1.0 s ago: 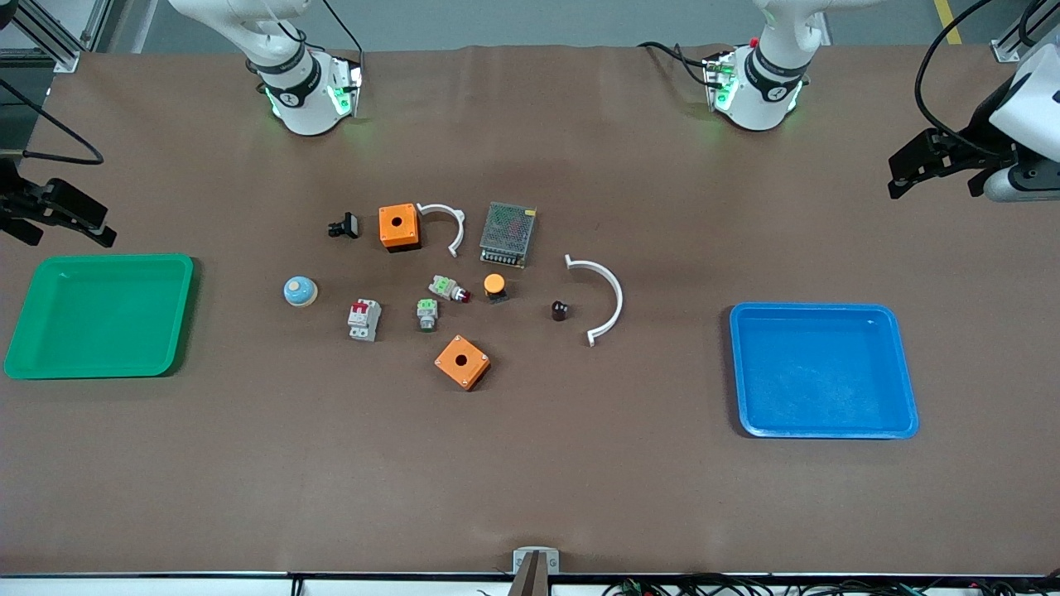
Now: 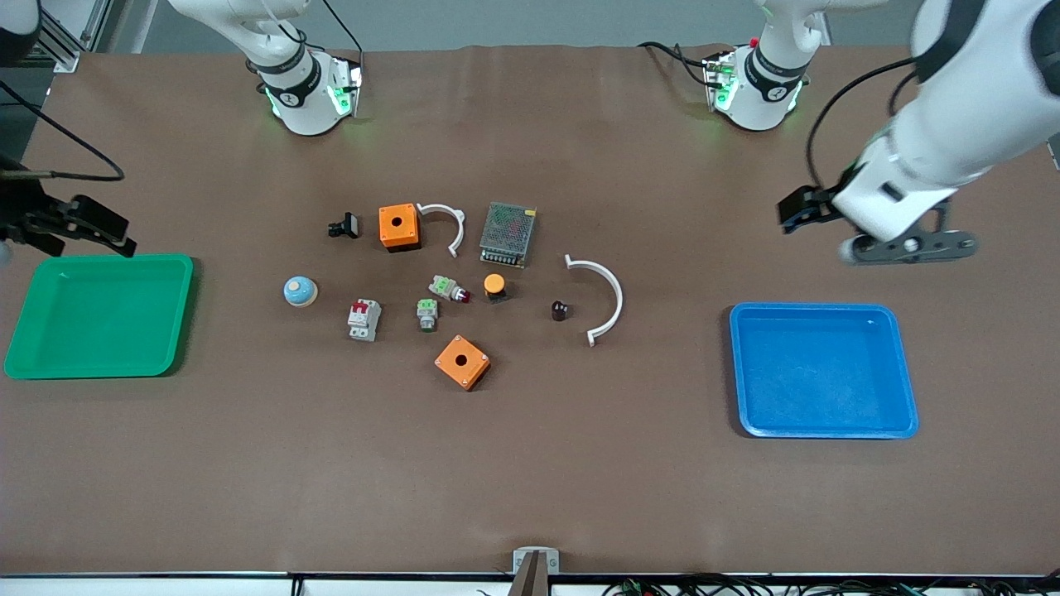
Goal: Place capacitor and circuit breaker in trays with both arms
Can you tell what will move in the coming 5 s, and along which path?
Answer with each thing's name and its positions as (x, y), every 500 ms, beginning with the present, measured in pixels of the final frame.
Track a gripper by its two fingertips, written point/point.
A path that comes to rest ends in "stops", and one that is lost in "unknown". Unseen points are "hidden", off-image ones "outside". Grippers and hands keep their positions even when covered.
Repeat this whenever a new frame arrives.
white circuit breaker with red switches: (364, 320) (364, 320) (364, 320) (364, 320) (364, 320) (364, 320) (318, 320) (273, 320) (208, 318) (94, 310) (85, 312)
robot's left gripper: (792, 230)/(857, 227) (667, 278)/(722, 264) (573, 314)/(615, 289) (545, 320)/(578, 295) (547, 319)/(570, 302) (551, 319)/(563, 310) (608, 346)/(622, 336) (713, 369)/(729, 360) (796, 384)/(812, 376) (838, 383)/(853, 378) (837, 383)/(856, 377)
robot's right gripper: (65, 250)/(131, 251) (130, 272)/(193, 268) (245, 300)/(300, 298) (301, 315)/(349, 312) (329, 313)/(374, 311) (339, 315)/(381, 315) (353, 317)/(372, 318) (338, 319)/(356, 320) (184, 315)/(204, 316) (67, 304)/(88, 305) (69, 312)/(88, 312)

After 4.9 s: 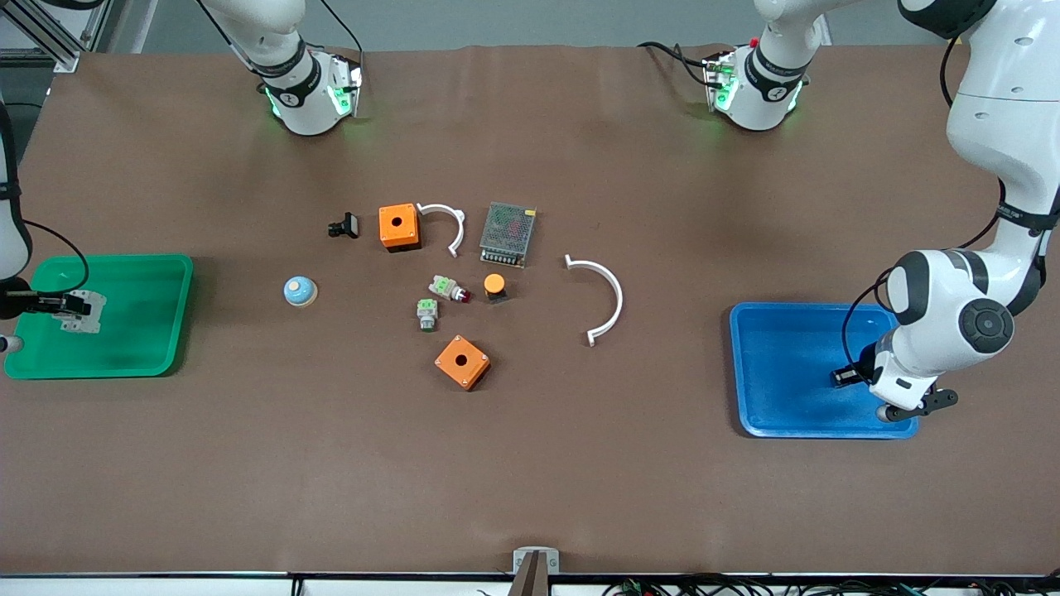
robot's left gripper: (838, 383)/(854, 378) (847, 395)/(890, 382) (870, 367)/(926, 356) (876, 292)/(945, 284) (867, 240)/(937, 236) (871, 203)/(941, 199) (870, 198)/(941, 194) (872, 197)/(942, 193) (878, 200)/(949, 195) stops
robot's right gripper: (67, 309)/(87, 310) (85, 316)/(103, 316) (83, 317)/(108, 317) (9, 300)/(60, 300) (81, 284)/(135, 285) (130, 270)/(185, 271) (101, 263)/(160, 265) (55, 262)/(119, 263) (40, 260)/(106, 262) (29, 259)/(97, 262) (27, 259)/(95, 261)

